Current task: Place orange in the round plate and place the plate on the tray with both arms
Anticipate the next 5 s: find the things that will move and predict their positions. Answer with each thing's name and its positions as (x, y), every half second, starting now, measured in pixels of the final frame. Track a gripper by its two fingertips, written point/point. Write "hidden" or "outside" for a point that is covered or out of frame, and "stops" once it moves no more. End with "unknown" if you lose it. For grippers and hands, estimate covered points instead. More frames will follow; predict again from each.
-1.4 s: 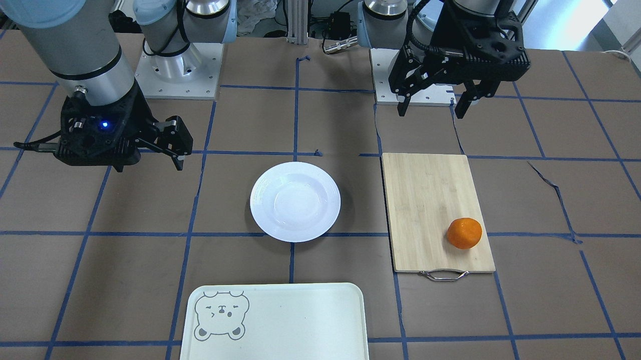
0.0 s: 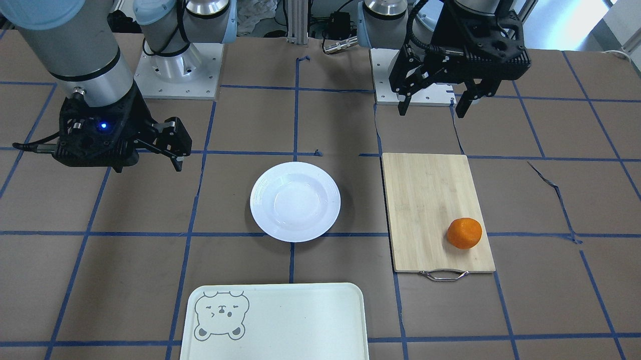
orange: (464, 233) (464, 233) (464, 233) (464, 233) (464, 233) (464, 233) (464, 233) (464, 233) (439, 231) (404, 228) (330, 210)
robot's left gripper: (457, 113)/(404, 113) (457, 113)/(404, 112) (456, 113)/(404, 112) (457, 114)/(404, 113) (459, 134)/(411, 134) (488, 179)/(448, 179) (494, 215)/(456, 215) (488, 231)/(452, 231) (476, 234)/(449, 234) (424, 225)/(397, 230) (345, 205)/(320, 214)

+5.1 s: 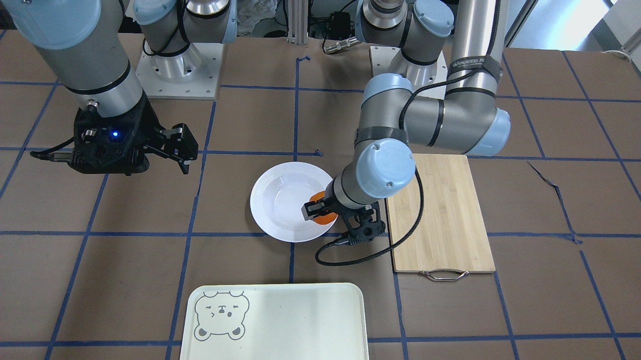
orange: (322, 208) (313, 199) (303, 189) (298, 184) (298, 185) (298, 185) (300, 185) (303, 185) (301, 203) (303, 219) (306, 235)
round white plate: (295, 202) (295, 202) (295, 202) (295, 202) (295, 202) (295, 202) (297, 202) (300, 202) (297, 204) (291, 212) (287, 234)
robot's left gripper: (340, 203)/(314, 212) (320, 194)/(293, 202) (340, 198)/(306, 210) (415, 206)/(379, 215) (462, 178)/(419, 185) (461, 148)/(414, 151) (467, 140)/(418, 144) (458, 136)/(409, 140) stops
robot's right gripper: (187, 172)/(136, 174) (187, 172)/(136, 174) (191, 177)/(142, 179) (223, 190)/(183, 194) (259, 199)/(227, 202) (267, 199)/(239, 201) (273, 202)/(246, 202) (279, 202)/(258, 201) (271, 203)/(268, 203) (267, 208)/(266, 208) (261, 221)/(259, 221)

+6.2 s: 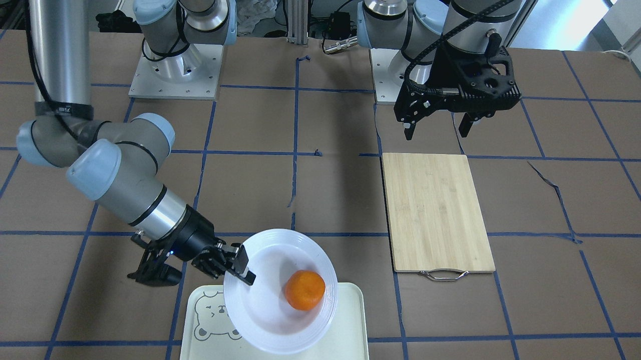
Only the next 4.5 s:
orange: (304, 290) (298, 330) (293, 357) (297, 356) (319, 358) stops
round white plate: (280, 291) (275, 324) (272, 345) (277, 343) (301, 345) stops
robot's right gripper: (255, 281)/(254, 281) (252, 345)/(250, 345) (258, 348)/(258, 348) (250, 346)/(250, 346) (236, 344)/(213, 350) (200, 312)/(167, 309) (207, 218)/(160, 215) (188, 160)/(135, 156) (167, 154)/(116, 154) (169, 146)/(118, 147)

